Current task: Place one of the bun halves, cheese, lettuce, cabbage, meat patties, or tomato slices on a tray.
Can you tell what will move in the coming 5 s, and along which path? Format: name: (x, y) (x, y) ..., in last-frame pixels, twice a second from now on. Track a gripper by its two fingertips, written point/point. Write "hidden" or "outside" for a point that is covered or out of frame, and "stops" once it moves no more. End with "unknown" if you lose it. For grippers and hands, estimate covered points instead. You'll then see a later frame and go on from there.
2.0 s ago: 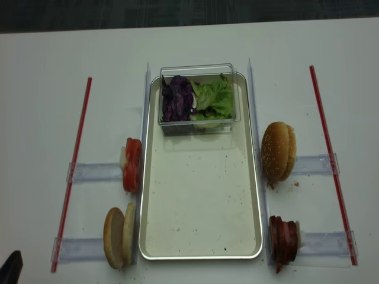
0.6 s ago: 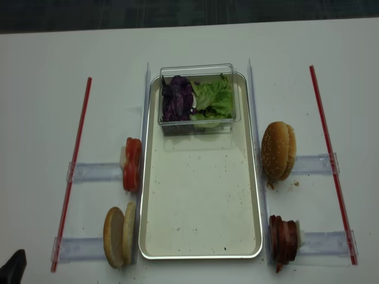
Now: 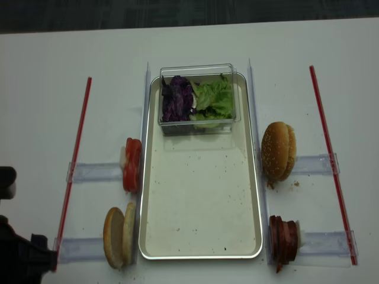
black robot gripper: (3, 235)/(44, 238) (8, 248)/(53, 250) (13, 234)/(57, 234) (25, 230)/(71, 228) (35, 231)/(82, 228) (76, 218)/(120, 218) (106, 231)/(148, 236) (111, 230)/(153, 234) (109, 233)/(148, 238) (106, 236)/(146, 242) (113, 237)/(139, 242)

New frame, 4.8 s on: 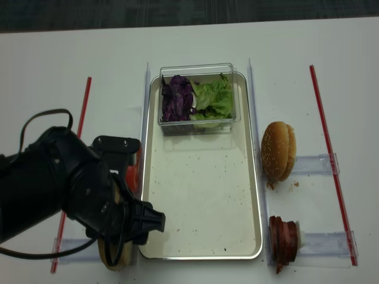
pale thin bun slice: (129, 234) (127, 234) (127, 233) (127, 231) (128, 221) (128, 211) (124, 201) (118, 184) (125, 174) (158, 169) (185, 168)
black robot gripper: (106, 237)/(144, 243) (121, 238)/(134, 240) (121, 234)/(133, 236) (121, 230)/(132, 232) (122, 219)/(133, 222) (123, 208)/(134, 210) (118, 198)/(129, 200) (113, 181)/(123, 183) (120, 173)/(130, 173) (152, 171)/(162, 167) (179, 171)/(187, 165)

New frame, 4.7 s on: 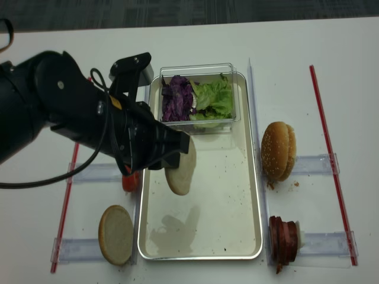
pale thin bun slice: (181, 163) (188, 173) (195, 183) (202, 193) (205, 202) (209, 204) stops
black robot gripper: (175, 166)/(183, 160) (182, 175)/(190, 168) (189, 184)/(197, 177) (196, 193)/(203, 185) (179, 194)/(211, 192) (179, 194)/(211, 192) (179, 195)/(212, 193) (180, 175)/(215, 173) (177, 170)/(213, 170) (162, 174)/(200, 177) (138, 179)/(178, 184)

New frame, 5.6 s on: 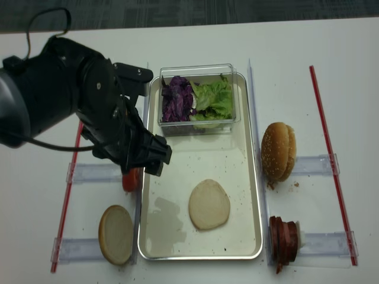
black robot gripper: (118, 167)/(159, 175) (111, 166)/(151, 176) (75, 157)/(117, 162) (33, 159)/(75, 158) (22, 164)/(65, 165) (7, 199)/(51, 199) (1, 217)/(40, 215) (6, 239)/(36, 236) (19, 247)/(36, 246) (32, 255)/(37, 256) (28, 253)/(33, 254)

